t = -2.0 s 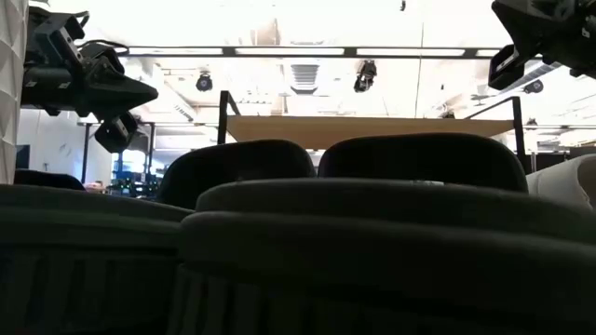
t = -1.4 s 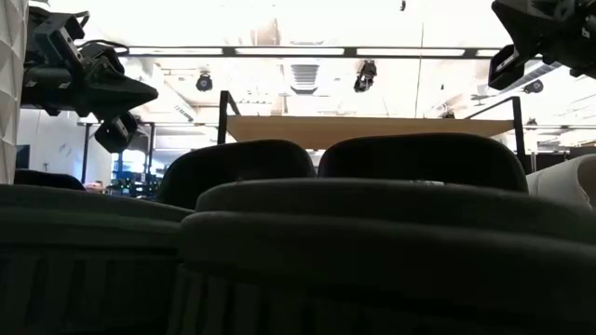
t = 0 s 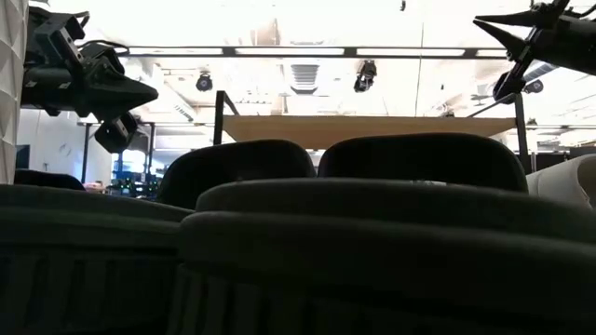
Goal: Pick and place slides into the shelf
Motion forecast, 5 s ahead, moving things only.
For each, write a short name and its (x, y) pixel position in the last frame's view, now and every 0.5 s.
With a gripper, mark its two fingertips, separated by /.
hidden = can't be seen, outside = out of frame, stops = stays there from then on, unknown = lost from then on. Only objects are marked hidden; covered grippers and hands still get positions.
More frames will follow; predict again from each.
robot's right gripper: (470, 25)/(470, 25) (479, 7)/(479, 7) outside (462, 6)/(462, 6) (449, 9)/(449, 9) (451, 29)/(447, 36) (491, 3)/(484, 9) outside outside outside outside

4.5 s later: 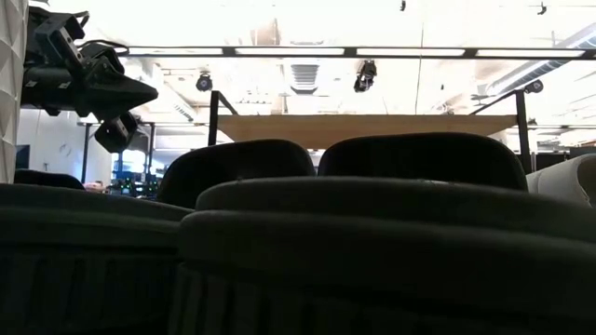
white slide sandal: (570, 194) (570, 194) (570, 194) (570, 194) (541, 192) (502, 180) (480, 167) hidden hidden hidden hidden
robot's right gripper: outside outside outside/(594, 121) outside/(565, 164) (520, 183)/(516, 181) (438, 163)/(438, 162) (400, 158)/(400, 158) (406, 169)/(404, 159) (416, 166)/(414, 152) (419, 167)/(416, 152) (460, 120)/(451, 108)

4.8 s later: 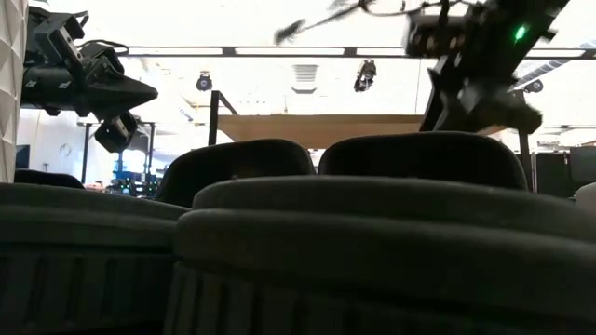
white slide sandal: (592, 205) (592, 205) (592, 205) (593, 205) (594, 207) (590, 203) (579, 196) (563, 189) (555, 186) (550, 192) (517, 205)
robot's right gripper: (429, 150)/(424, 137) (588, 93)/(558, 84) outside outside outside outside outside (549, 185)/(549, 184) (501, 180)/(501, 179) (496, 184)/(495, 181) (501, 191)/(496, 174)

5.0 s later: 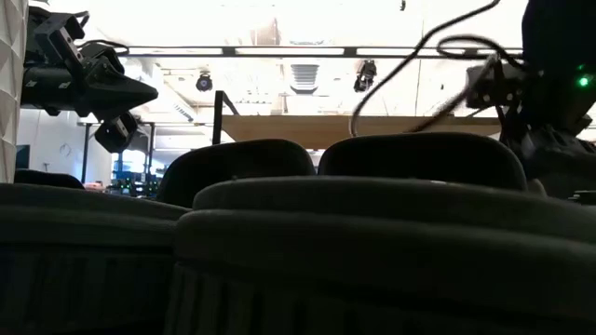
robot's right gripper: (501, 191)/(496, 174) (525, 170)/(516, 160) outside outside outside outside outside outside (583, 232)/(583, 232) (582, 200)/(582, 200) (495, 180)/(495, 180)

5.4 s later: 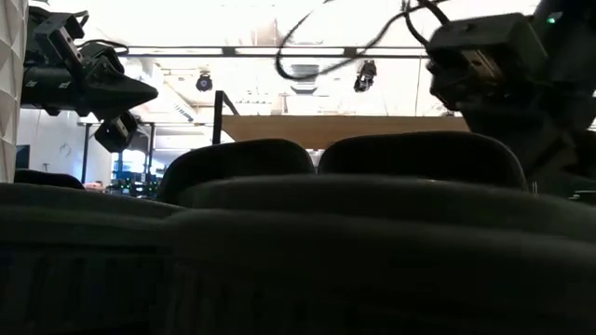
black slide sandal: (387, 241) (447, 237) stops
robot's right gripper: (466, 217)/(467, 217) (432, 224)/(432, 224) (415, 226)/(415, 226) (449, 155)/(449, 156) (592, 191)/(592, 191) (556, 222)/(557, 222) (525, 208)/(525, 208) (501, 167)/(501, 167) (449, 202)/(449, 202) (398, 224)/(398, 224) (393, 210)/(393, 210)

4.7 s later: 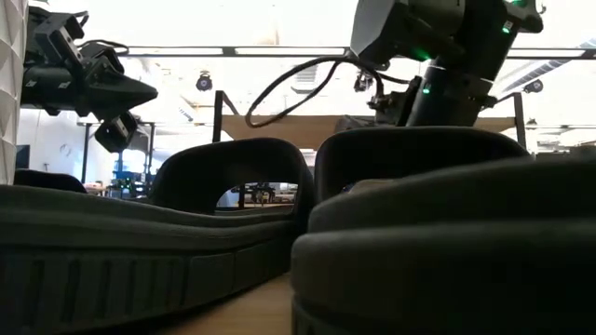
robot's right gripper: (397, 221)/(397, 221) (397, 194)/(397, 194) (437, 141)/(437, 141) (543, 92)/(543, 92) outside outside outside outside (411, 15)/(405, 29) (470, 91)/(444, 86) (442, 131)/(432, 113)

